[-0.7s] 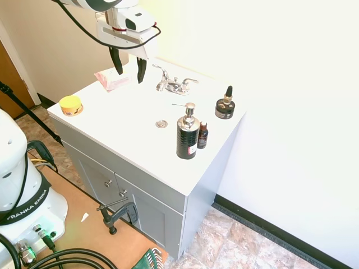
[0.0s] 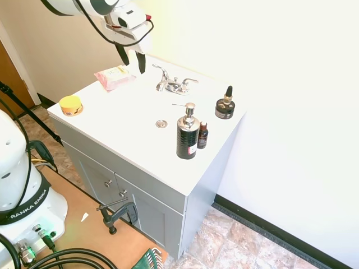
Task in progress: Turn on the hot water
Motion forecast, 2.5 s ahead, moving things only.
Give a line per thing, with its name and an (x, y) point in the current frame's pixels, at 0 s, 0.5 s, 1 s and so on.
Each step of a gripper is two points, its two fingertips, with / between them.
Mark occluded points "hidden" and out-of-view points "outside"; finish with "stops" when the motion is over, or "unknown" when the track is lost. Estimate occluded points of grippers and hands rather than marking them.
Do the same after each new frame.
robot gripper with black fingers: (127, 65)/(142, 73) (145, 59)/(158, 66) (154, 61)/(166, 67) (155, 67)/(167, 73) (150, 76)/(162, 82) (149, 73)/(161, 79)

